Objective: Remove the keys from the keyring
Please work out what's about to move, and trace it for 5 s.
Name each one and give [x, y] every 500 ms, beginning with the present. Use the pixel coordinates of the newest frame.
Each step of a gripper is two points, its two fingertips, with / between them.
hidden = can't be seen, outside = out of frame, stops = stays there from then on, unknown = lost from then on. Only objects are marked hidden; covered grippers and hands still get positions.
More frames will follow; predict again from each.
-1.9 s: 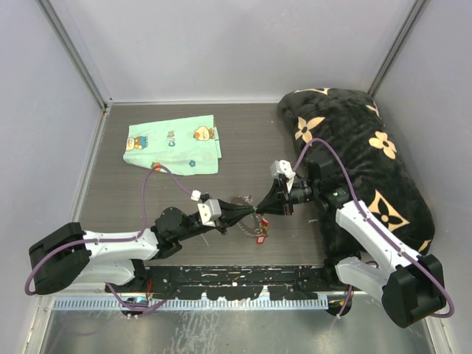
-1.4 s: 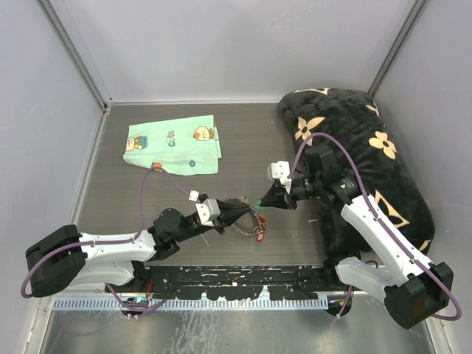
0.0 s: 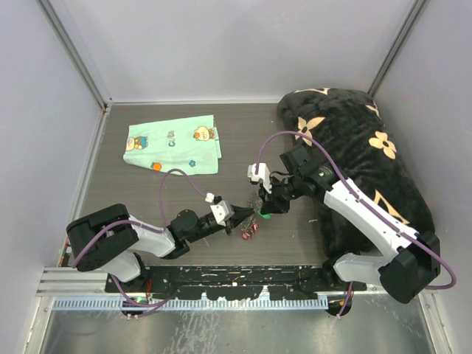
large metal keyring with red and green tagged keys: [252, 218] [251, 218] [250, 218] [249, 218] [250, 214] [246, 206] [252, 204] [251, 209] stops
robot's left gripper: [253, 208]/[254, 209] [253, 208]/[254, 209] [252, 208]/[253, 209] [250, 207]/[250, 208] [248, 198]/[249, 199] [250, 185]/[250, 186] [250, 186]/[251, 187] [251, 192]/[252, 193] [249, 194]/[250, 195] [251, 196]/[252, 197] [253, 196]/[254, 197]
robot's right gripper: [262, 212]/[262, 211] [257, 211]/[258, 210] [255, 211]/[255, 210] [252, 212]/[252, 211] [249, 208]/[249, 208] [246, 197]/[246, 196] [251, 191]/[251, 191] [251, 201]/[251, 201] [253, 201]/[253, 201] [253, 200]/[253, 201] [251, 196]/[251, 199]

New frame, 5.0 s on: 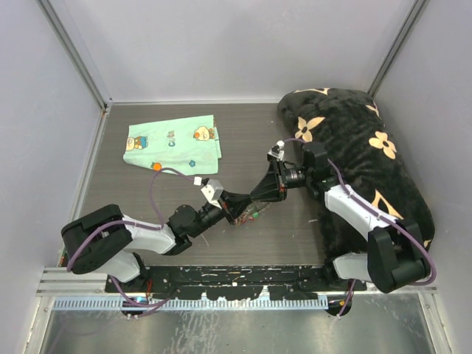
large metal keyring with red and green tagged keys: [251, 212] [254, 202] [254, 192] [245, 182] [248, 189] [249, 192] [249, 191] [250, 189] [254, 189] stops
robot's left gripper: [253, 196]/[254, 196] [252, 189]/[252, 189] [251, 177]/[251, 177] [244, 166]/[244, 167] [246, 172]/[247, 173] [247, 175]/[248, 175] [248, 174]/[249, 175] [249, 174]/[250, 174] [252, 174]/[253, 174] stops
robot's right gripper: [251, 195]/[251, 199] [250, 167]/[251, 167] [267, 191]/[267, 189] [263, 181]/[263, 173] [257, 178]/[259, 170] [256, 176]/[257, 170] [255, 178]/[256, 171] [264, 197]/[265, 188] [258, 192]/[259, 183] [259, 187]/[260, 178] [256, 190]/[256, 182]

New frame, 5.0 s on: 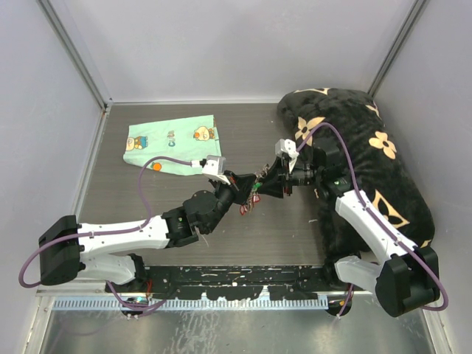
large metal keyring with red and green tagged keys: [254, 191] [254, 193] [262, 198] [272, 205] [256, 209] [254, 206] [260, 204] [259, 198] [254, 194] stops
robot's left gripper: [254, 175]/[255, 175] [253, 176]/[254, 176] [245, 185]/[250, 186] [229, 192]/[241, 201] [226, 195]/[236, 207] [236, 192]/[248, 201] [236, 186]/[252, 195] [241, 177]/[247, 201] [248, 170]/[251, 188] [250, 180]/[251, 194] [251, 180]/[252, 187]
robot's right gripper: [255, 190]/[256, 183] [260, 187]/[260, 187] [269, 191]/[269, 191] [267, 198]/[267, 198] [257, 201]/[258, 201] [254, 197]/[254, 198] [253, 187]/[253, 187] [251, 180]/[251, 180] stops

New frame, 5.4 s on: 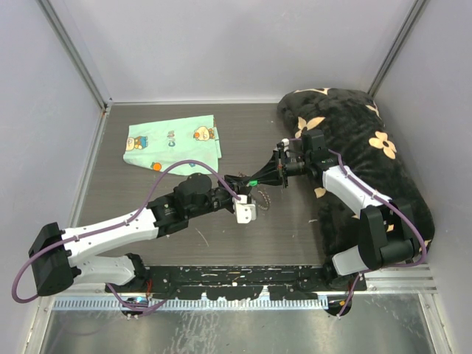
large metal keyring with red and green tagged keys: [255, 193] [257, 194] [260, 197] [261, 198] [260, 198] [257, 200] [247, 197] [249, 208] [252, 211] stops
robot's left gripper: [251, 179]/[252, 188] [250, 179]/[250, 190] [252, 180]/[252, 189] [252, 182]/[252, 184] [252, 183]/[252, 184] [249, 184]/[250, 185] [242, 181]/[242, 182] [241, 186]/[241, 187] [245, 190]/[245, 192] stops
robot's right gripper: [251, 181]/[251, 181] [251, 180]/[251, 181] [251, 181]/[251, 181] [252, 180]/[252, 181] [252, 180]/[252, 181] [252, 176]/[254, 186] [263, 160]/[265, 166] [265, 178]/[264, 149] [258, 196]/[253, 173] [250, 198]/[247, 185] [248, 191]/[247, 191]

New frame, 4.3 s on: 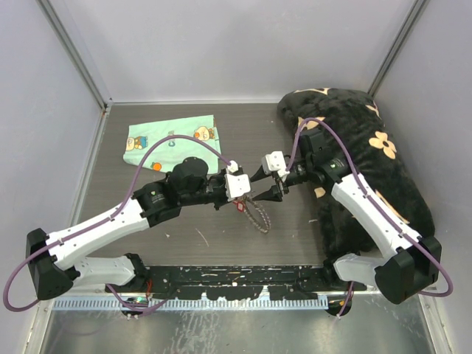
large metal keyring with red and green tagged keys: [254, 211] [253, 211] [254, 205] [258, 206] [263, 207] [261, 210] [259, 212] [261, 213] [257, 220] stops
robot's left gripper: [246, 190]/[246, 192] [246, 191]/[247, 192] [241, 180]/[248, 197] [240, 190]/[247, 203] [251, 191]/[256, 198] [256, 193]/[260, 198] [258, 193]/[259, 194] [257, 200]/[257, 201] [256, 208]/[257, 209] stops
robot's right gripper: [252, 198]/[248, 182] [248, 193]/[247, 188] [253, 187]/[253, 187] [257, 186]/[257, 186] [256, 186]/[256, 186] [256, 187]/[256, 187] [256, 187]/[256, 187] [259, 187]/[259, 187] [261, 198]/[261, 197] [261, 198]/[261, 197] [258, 196]/[258, 195]

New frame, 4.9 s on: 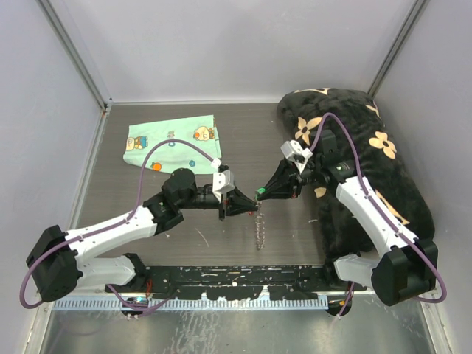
robot's left gripper: [258, 208]/[258, 209] [256, 207]/[256, 208] [257, 207]/[257, 208] [253, 206]/[253, 207] [249, 196]/[249, 197] [251, 194]/[251, 195] [252, 194]/[252, 195] [252, 195]/[253, 196] [251, 192]/[253, 196] [228, 185]/[237, 204] [241, 194]/[249, 208]
robot's right gripper: [258, 196]/[258, 195] [259, 197]/[259, 196] [259, 201]/[258, 199] [264, 202]/[260, 187] [261, 198]/[259, 189] [256, 197]/[255, 190] [255, 198]/[254, 193] [255, 199]/[254, 196] [255, 198]/[255, 198] [261, 196]/[261, 196] [269, 196]/[269, 196]

